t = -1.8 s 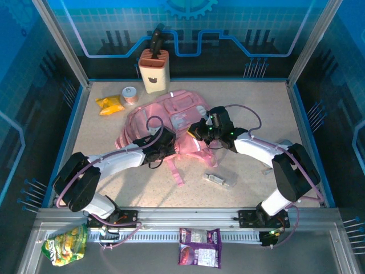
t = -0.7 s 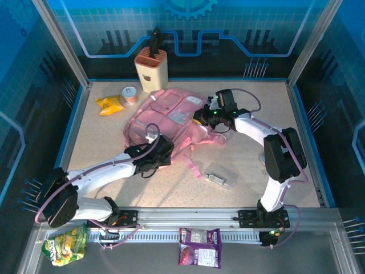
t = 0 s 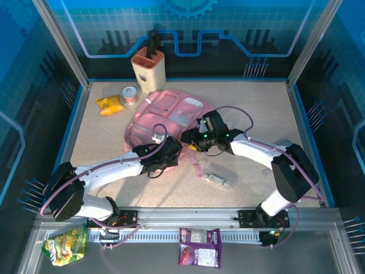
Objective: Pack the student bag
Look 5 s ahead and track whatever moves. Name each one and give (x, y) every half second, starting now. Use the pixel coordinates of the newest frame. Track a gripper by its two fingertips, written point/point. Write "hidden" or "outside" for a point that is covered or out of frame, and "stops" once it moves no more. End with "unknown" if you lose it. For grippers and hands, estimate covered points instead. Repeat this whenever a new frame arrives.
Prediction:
pink backpack: (169, 127) (169, 127) (168, 132) (168, 135) (168, 135) (169, 136) (170, 137) stops
robot's left gripper: (170, 158)/(170, 158) (171, 159)/(171, 159) (160, 166)/(160, 166) (171, 167)/(171, 167) (171, 167)/(171, 167) (171, 167)/(171, 167) (170, 166)/(170, 166) (162, 168)/(162, 168) (164, 168)/(164, 168) (156, 165)/(157, 165) (149, 158)/(149, 158)
robot's right gripper: (181, 140)/(187, 145) (180, 144)/(180, 144) (193, 142)/(194, 142) (193, 131)/(199, 133) (190, 156)/(196, 160) (184, 155)/(188, 158) (191, 146)/(191, 146) (194, 134)/(196, 136) (178, 148)/(182, 150) (182, 148)/(183, 148) (188, 143)/(189, 143)

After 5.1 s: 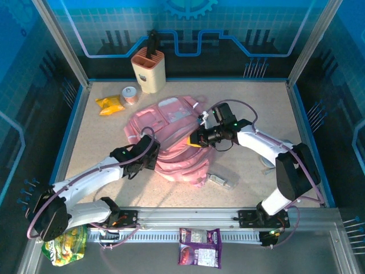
blue-grey pencil case: (278, 154) (278, 154) (278, 154) (278, 154) (279, 153) (280, 153) (276, 151) (275, 151) (272, 148) (255, 141) (242, 139)
robot's left gripper: (148, 156)/(148, 156) (143, 148)/(143, 149) (140, 150)/(154, 150) (150, 159)/(168, 157) (165, 156)/(183, 155) (172, 149)/(191, 148) (175, 147)/(194, 146) (174, 147)/(194, 147) (174, 146)/(193, 146) (170, 141)/(189, 148) (179, 144)/(193, 157)
robot's right gripper: (188, 143)/(189, 143) (190, 144)/(190, 144) (203, 143)/(215, 146) (249, 132)/(267, 142) (267, 142)/(283, 155) (264, 148)/(279, 162) (264, 147)/(280, 160) (262, 147)/(278, 161) (262, 148)/(273, 158) (245, 140)/(258, 148) (232, 144)/(245, 149)

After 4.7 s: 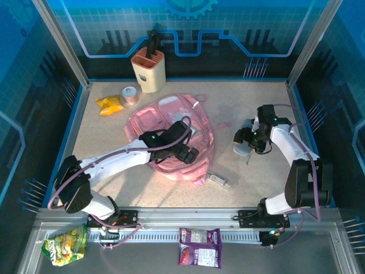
pink backpack: (172, 136) (172, 135) (172, 135) (174, 135) (179, 137) (184, 139) stops
blue-grey pencil case: (246, 138) (240, 140) (234, 143) (226, 144) (217, 143) (207, 142) hidden hidden hidden hidden hidden
clear plastic compass case: (222, 178) (222, 178) (222, 178) (223, 179) (226, 180) (229, 181) stops
robot's left gripper: (176, 141)/(193, 153) (179, 142)/(191, 155) (185, 143)/(187, 145) (189, 128)/(190, 128) (193, 127)/(193, 127) (190, 125)/(191, 125) (191, 125)/(191, 125) (190, 124)/(190, 124) (164, 137)/(178, 132) (154, 153)/(162, 144) (159, 154)/(162, 149)
robot's right gripper: (236, 142)/(249, 148) (230, 147)/(242, 152) (225, 150)/(238, 153) (216, 153)/(230, 154) (197, 148)/(211, 151) (201, 147)/(212, 150) (195, 137)/(198, 138) (199, 131)/(206, 132) (220, 132)/(233, 136) (207, 148)/(221, 152) (206, 146)/(218, 150)

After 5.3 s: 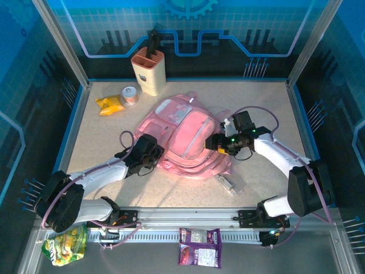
pink backpack: (185, 138) (182, 136) (180, 135) (177, 134) (179, 134) (181, 134) stops
robot's left gripper: (159, 156)/(162, 151) (163, 153)/(164, 151) (158, 151)/(158, 150) (159, 154)/(159, 154) (167, 155)/(167, 154) (171, 154)/(171, 153) (172, 153)/(172, 153) (173, 153)/(173, 153) (174, 152)/(174, 152) (171, 149)/(171, 149) (171, 150)/(171, 150)
robot's right gripper: (206, 147)/(218, 151) (205, 147)/(218, 151) (195, 135)/(207, 137) (198, 127)/(215, 126) (193, 156)/(207, 151) (179, 164)/(187, 162) (178, 165)/(185, 164) (176, 162)/(182, 162) (180, 161)/(181, 161) (191, 160)/(192, 160) (200, 160)/(201, 160)

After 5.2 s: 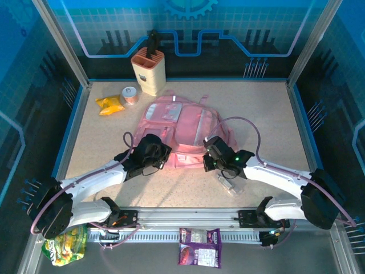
pink backpack: (182, 132) (181, 132) (180, 131) (178, 130) (176, 129) stops
robot's left gripper: (170, 150)/(170, 150) (168, 152)/(168, 152) (167, 151)/(167, 151) (161, 144)/(161, 144) (152, 137)/(155, 134) (165, 157)/(170, 150) (172, 159)/(174, 154) (172, 154)/(172, 154) (168, 150)/(168, 150) (155, 144)/(155, 144) (145, 135)/(145, 134)
robot's right gripper: (207, 158)/(208, 158) (201, 161)/(206, 159) (200, 159)/(202, 158) (207, 152)/(207, 152) (191, 158)/(191, 158) (190, 159)/(190, 159) (190, 160)/(190, 159) (188, 161)/(190, 160) (193, 155)/(194, 155) (195, 151)/(195, 151) (173, 157)/(173, 157)

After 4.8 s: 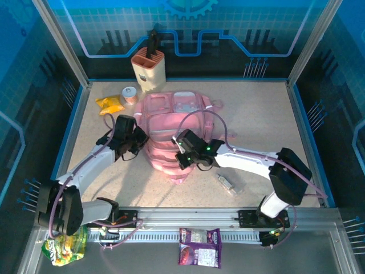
pink backpack: (174, 130) (174, 130) (175, 130) (175, 130) (172, 129) (171, 128) (173, 127) (173, 127) (173, 127) (171, 128) (166, 129)
robot's left gripper: (147, 139)/(147, 139) (146, 140)/(150, 134) (161, 156)/(164, 148) (163, 151)/(163, 150) (147, 143)/(147, 143) (142, 139)/(143, 138) (150, 152)/(154, 143) (163, 151)/(164, 149) (163, 150)/(163, 149) (159, 147)/(159, 146) (145, 145)/(145, 145)
robot's right gripper: (179, 158)/(180, 158) (173, 158)/(173, 158) (173, 159)/(174, 159) (175, 159)/(176, 158) (192, 151)/(193, 151) (183, 153)/(183, 153) (181, 156)/(181, 156) (181, 157)/(181, 156) (177, 158)/(179, 157) (186, 152)/(186, 152) (194, 141)/(194, 141)

